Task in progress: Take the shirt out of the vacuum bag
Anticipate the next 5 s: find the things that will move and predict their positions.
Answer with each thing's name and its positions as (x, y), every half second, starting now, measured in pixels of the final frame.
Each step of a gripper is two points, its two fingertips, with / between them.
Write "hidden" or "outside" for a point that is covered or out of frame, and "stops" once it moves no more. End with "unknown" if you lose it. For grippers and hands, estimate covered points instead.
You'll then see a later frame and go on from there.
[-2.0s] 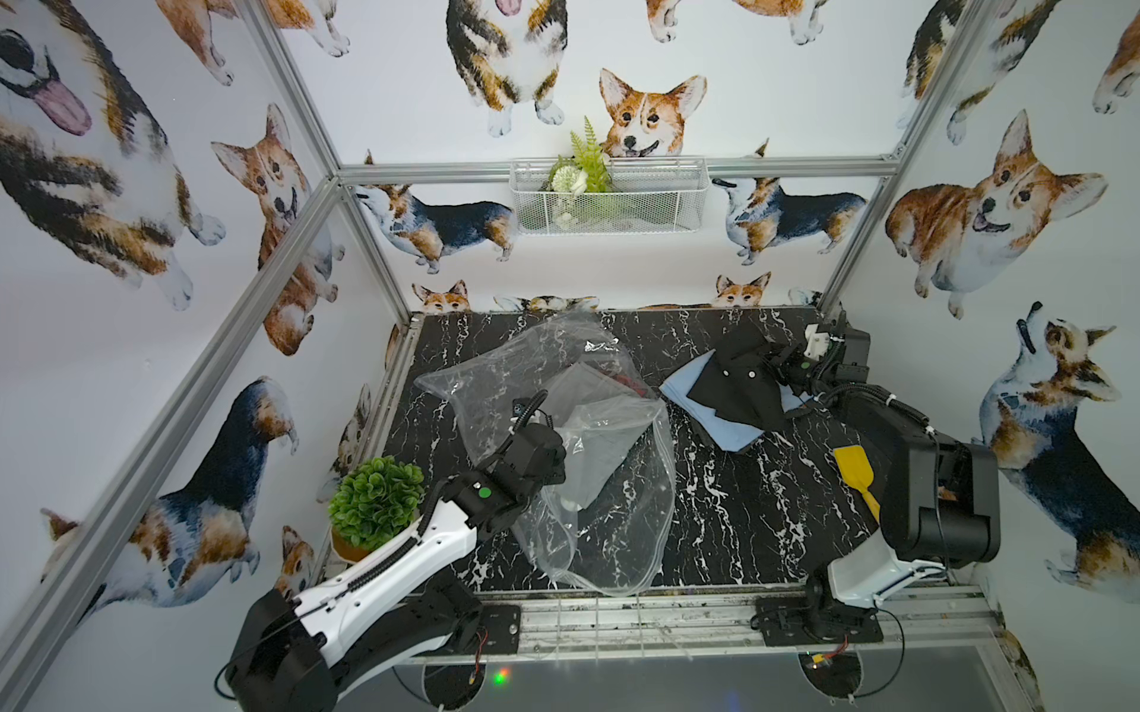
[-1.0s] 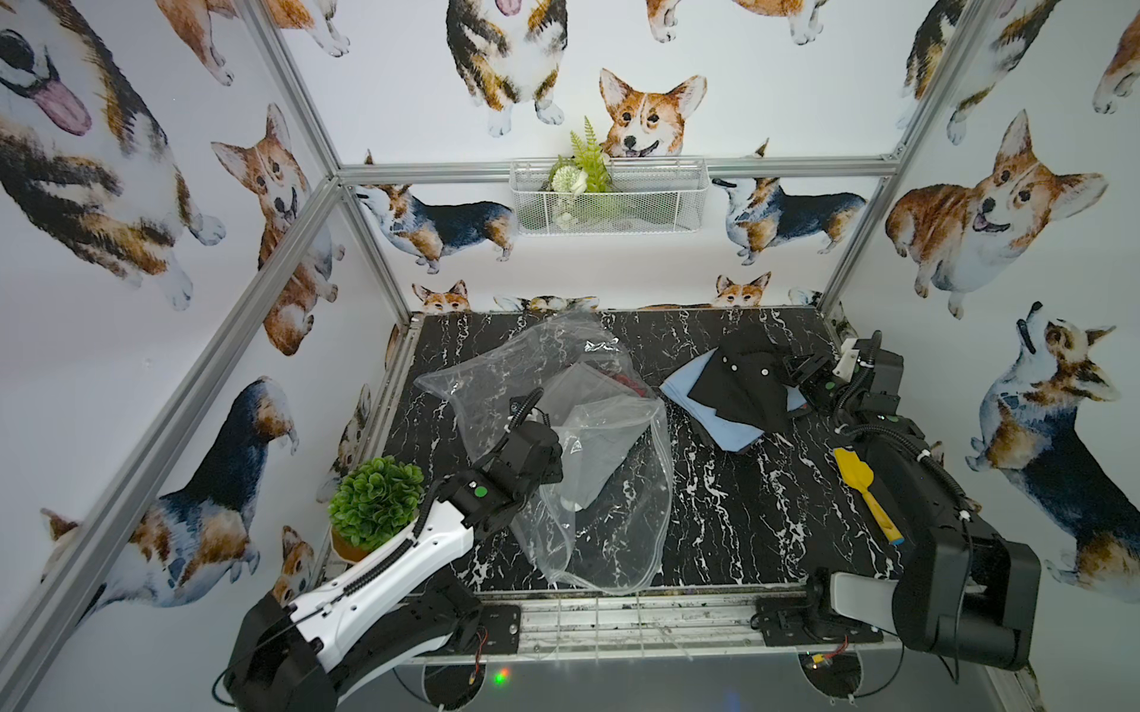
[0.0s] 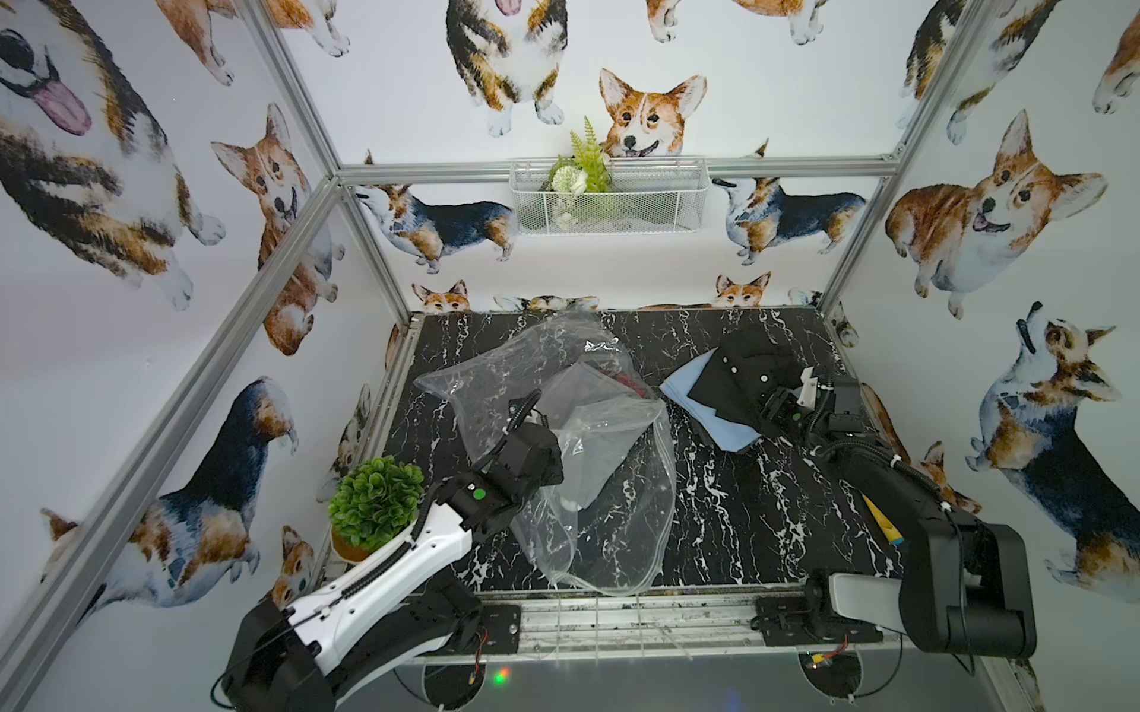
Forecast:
black buttoned shirt: (743, 379) (743, 377) (743, 376) (741, 370) (742, 362) (740, 351) (737, 340) (735, 352) (733, 364) stops
robot's right gripper: (755, 400)/(772, 414) (757, 408)/(779, 419) (766, 409)/(768, 410) (759, 389)/(760, 390) (753, 371)/(753, 373) (752, 341)/(752, 343) (752, 322)/(752, 324) (725, 389)/(725, 391) (760, 383)/(762, 397) (773, 342)/(776, 363) (734, 310)/(740, 330)

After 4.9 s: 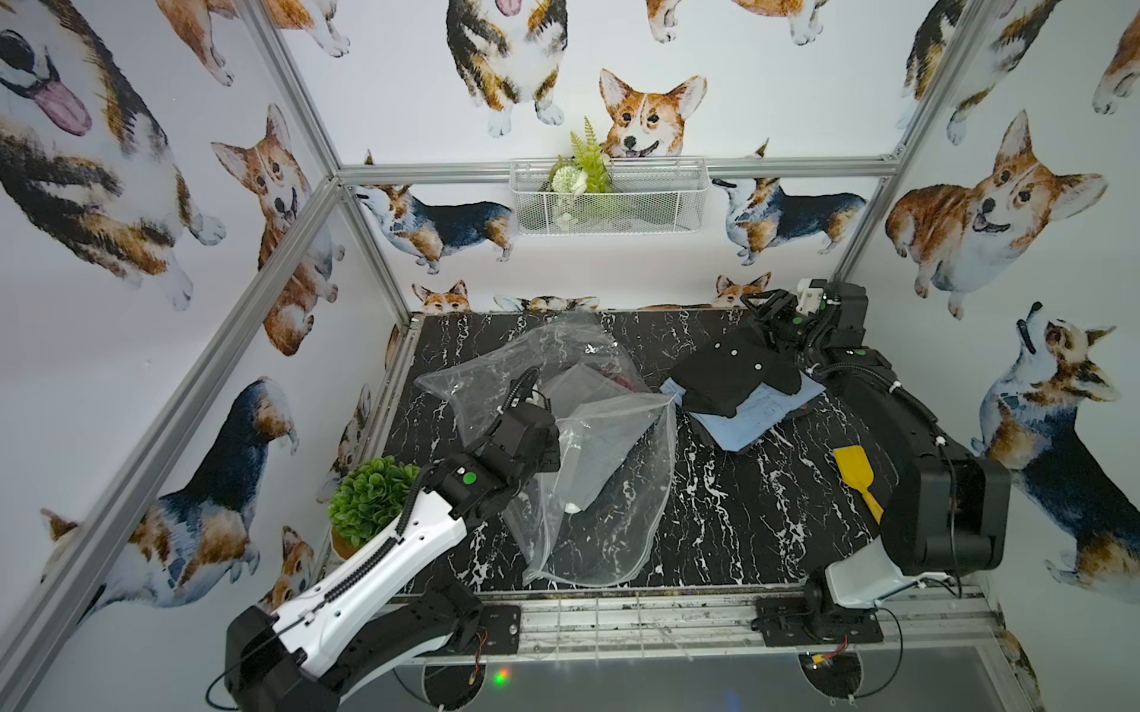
robot's left gripper: (535, 433)/(552, 432) (534, 439)/(549, 438) (542, 437)/(543, 437) (548, 419)/(550, 419) (551, 419)/(552, 419) (549, 416)/(550, 416) (564, 423)/(565, 422) (566, 432)/(567, 432) (564, 435)/(565, 435) (561, 439)/(562, 439) (560, 444)/(561, 444)
robot's right gripper: (742, 298)/(748, 318) (719, 372)/(728, 389) (750, 332)/(761, 348) (673, 418)/(688, 423) (599, 455)/(621, 453) (596, 459)/(620, 463) (616, 478)/(639, 486) (601, 460)/(622, 469) (606, 444)/(625, 454) (596, 443)/(611, 451) (584, 422)/(595, 428)

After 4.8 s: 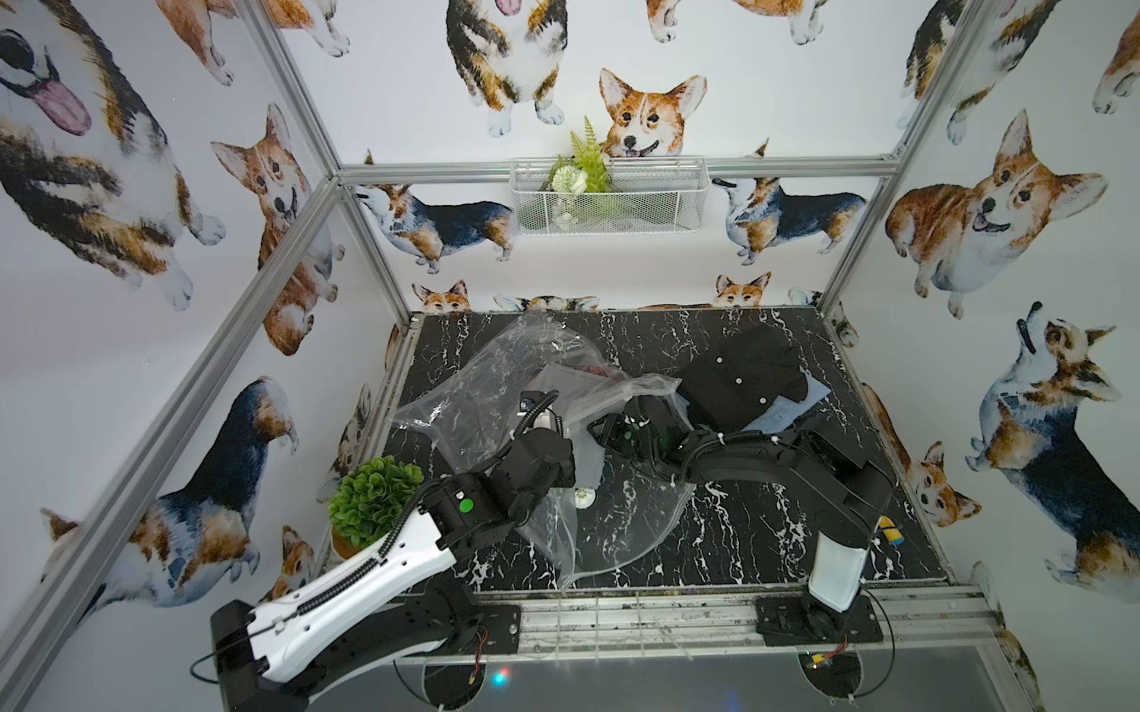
grey shirt: (570, 427) (559, 427) (550, 427) (559, 439) (576, 459) (608, 461) (647, 452) (704, 397) (711, 336) (720, 328) (725, 377)
robot's left gripper: (561, 439)/(562, 439) (560, 443)/(561, 443) (560, 443)/(561, 443) (557, 443)/(558, 443) (557, 444)/(559, 444) (558, 445)/(559, 445) (554, 446)/(555, 446) (548, 446)/(549, 446) (546, 446)/(548, 446) (539, 450)/(540, 450) (538, 452)/(539, 452)
robot's right gripper: (589, 427)/(600, 434) (577, 422)/(589, 429) (572, 430)/(574, 431) (577, 427)/(579, 428) (582, 450)/(583, 450) (612, 457)/(613, 457) (656, 431)/(657, 432) (743, 357)/(744, 358) (744, 277)/(744, 279) (743, 295)/(743, 297) (749, 387)/(750, 388)

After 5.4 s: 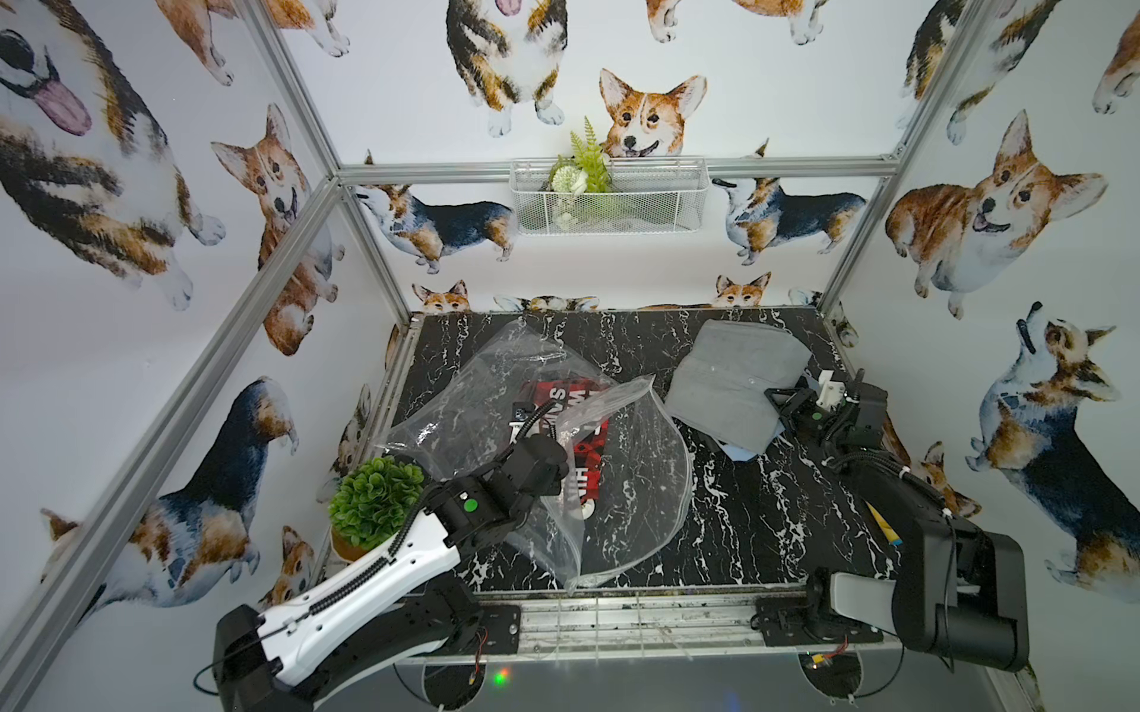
red plaid shirt with white letters: (559, 441) (559, 441) (559, 441) (556, 441) (552, 440) (548, 440) (544, 441) (541, 441) (550, 448) (574, 467) (607, 466)
robot's right gripper: (768, 392)/(771, 401) (800, 371)/(807, 388) (703, 382)/(713, 390) (614, 449)/(634, 451) (598, 460)/(619, 463) (583, 446)/(602, 452) (578, 445)/(597, 451) (565, 447)/(575, 450) (574, 441)/(576, 441) (583, 445)/(584, 446) (601, 438)/(602, 438)

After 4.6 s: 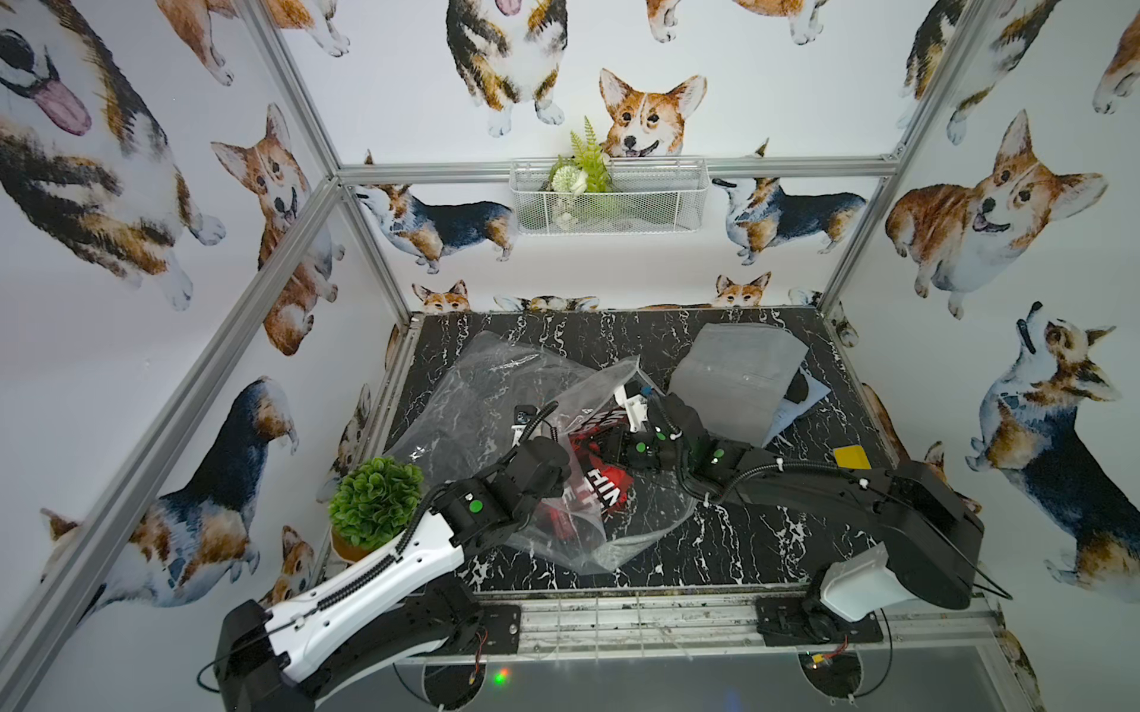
red plaid shirt with white letters: (581, 473) (616, 464) (663, 441) (718, 367) (729, 318) (754, 269) (736, 352) (739, 346) stops
robot's right gripper: (582, 443)/(584, 444) (609, 439)/(610, 439) (690, 388)/(691, 389) (767, 291)/(767, 292) (757, 282)/(757, 283) (785, 224)/(785, 225) (754, 346)/(754, 348) (766, 312)/(766, 313) (766, 309)/(766, 321) (787, 327)/(792, 341) (786, 321)/(794, 335)

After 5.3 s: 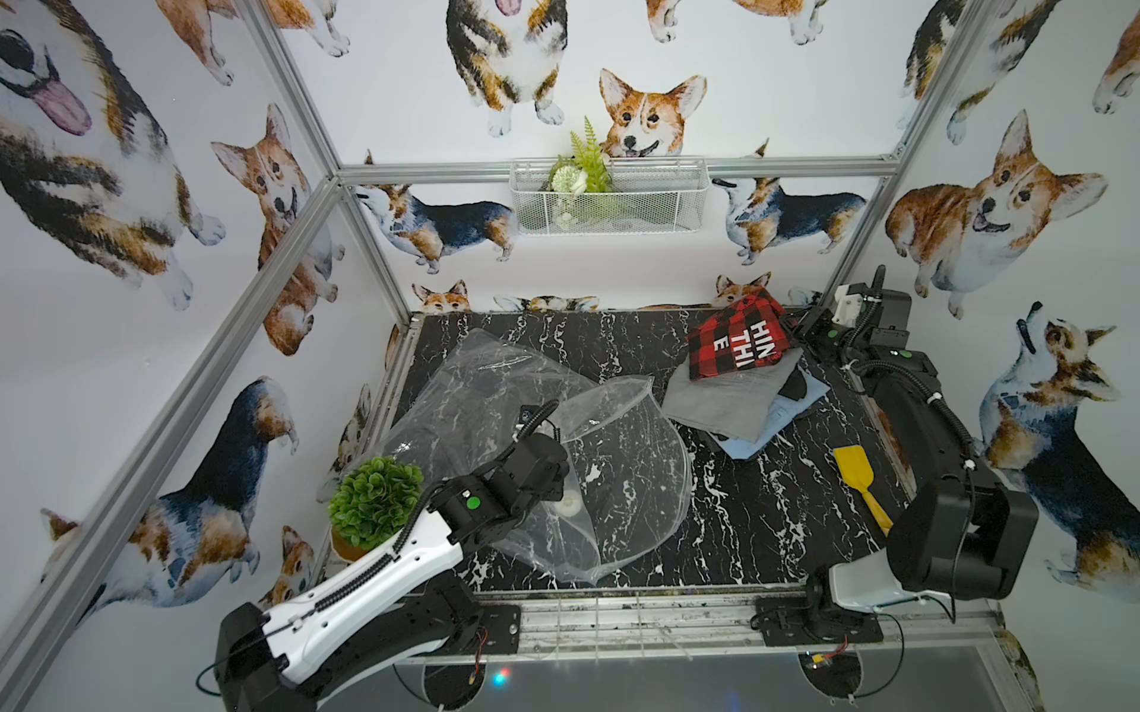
red plaid shirt with white letters: (741, 338) (739, 338) (739, 338) (737, 338) (737, 338) (735, 338) (731, 338) (737, 342) (734, 345) (735, 365) (737, 374)
robot's right gripper: (781, 318)/(792, 331) (766, 331)/(784, 339) (777, 330)/(796, 337) (762, 339)/(780, 346) (770, 337)/(790, 343) (763, 339)/(782, 345) (762, 345)/(762, 345) (764, 341)/(766, 342) (763, 333)/(764, 335) (750, 388)/(751, 390) (746, 404)/(756, 416)

